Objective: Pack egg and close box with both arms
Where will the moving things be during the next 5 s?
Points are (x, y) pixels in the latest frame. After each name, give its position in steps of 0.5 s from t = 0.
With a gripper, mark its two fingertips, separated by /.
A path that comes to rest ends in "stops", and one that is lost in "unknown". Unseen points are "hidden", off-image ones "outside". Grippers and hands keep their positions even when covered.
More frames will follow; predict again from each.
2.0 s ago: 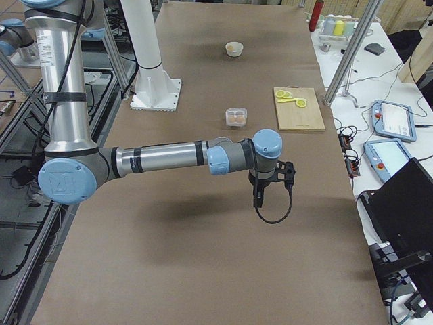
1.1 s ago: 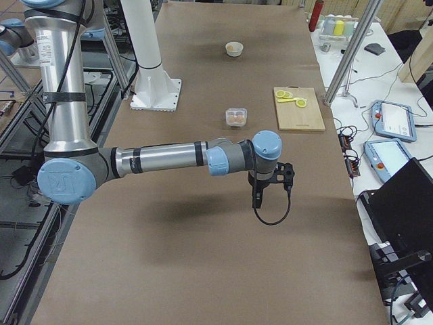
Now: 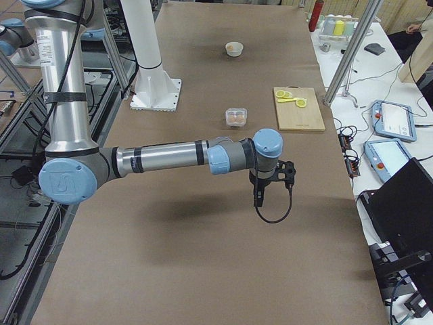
robot's left gripper: outside outside outside (245, 6)/(243, 11) (243, 17)/(238, 22) (238, 22)/(233, 26) (235, 25)/(230, 29) (236, 25)/(230, 28) (236, 26)/(227, 29) (233, 31)/(223, 33) (232, 35)/(222, 37)

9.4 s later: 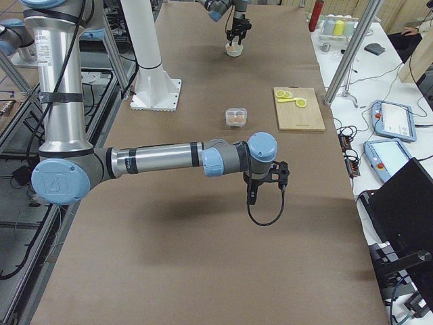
brown egg: (231, 48) (231, 48) (232, 48) (233, 47) (234, 47) (234, 47) (234, 47) (233, 47) (233, 47) (233, 53) (233, 59)
robot's left gripper: (231, 39)/(223, 40) (231, 39)/(223, 41) (230, 41)/(222, 42) (231, 40)/(222, 42) (230, 41)/(222, 43) (229, 42)/(222, 44) (228, 43)/(222, 44) (228, 43)/(222, 44) (228, 43)/(223, 44) (232, 46)/(226, 47) (231, 55)/(227, 56)

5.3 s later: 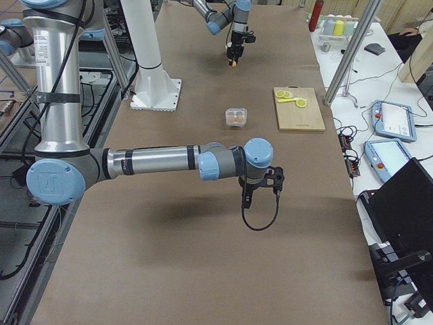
brown egg: (233, 64) (231, 75) (228, 86) (229, 94) (231, 102) (232, 103) (234, 105) (235, 106) (234, 108) (233, 110) (231, 111)
robot's left gripper: (228, 62)/(223, 63) (223, 73)/(218, 74) (223, 84)/(219, 86) (224, 89)/(220, 92) (227, 98)/(223, 101) (231, 102)/(227, 105) (233, 103)/(229, 106) (233, 103)/(230, 107) (233, 103)/(229, 107) (234, 103)/(229, 107) (236, 94)/(228, 100)
robot's right gripper: (247, 182)/(245, 204) (247, 181)/(245, 203) (243, 180)/(241, 202) (240, 182)/(238, 204) (239, 183)/(237, 205) stops

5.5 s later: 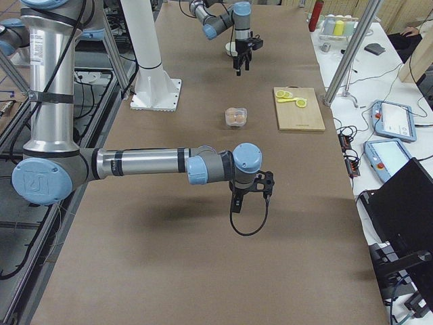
robot's left gripper: (243, 60)/(235, 65) (250, 30)/(242, 36) (247, 10)/(239, 16) outside/(233, 5) outside outside stops
robot's right gripper: (238, 187)/(236, 209) (239, 188)/(236, 209) (240, 186)/(237, 208) (239, 185)/(237, 207) (233, 184)/(230, 205) (223, 165)/(221, 185) (221, 153)/(219, 173) (219, 153)/(219, 163) (221, 147)/(221, 147) (230, 142)/(230, 142) (232, 134)/(232, 134)

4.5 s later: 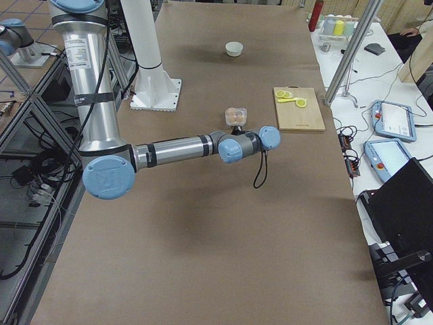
robot's right gripper: (230, 142)/(230, 142) (232, 134)/(232, 134) (234, 122)/(234, 122) (240, 117)/(240, 117) (244, 115)/(244, 115) (246, 110)/(246, 110) (247, 107)/(247, 107) (245, 106)/(245, 106) (252, 108)/(252, 108) (257, 126)/(256, 133) (258, 150)/(256, 168)

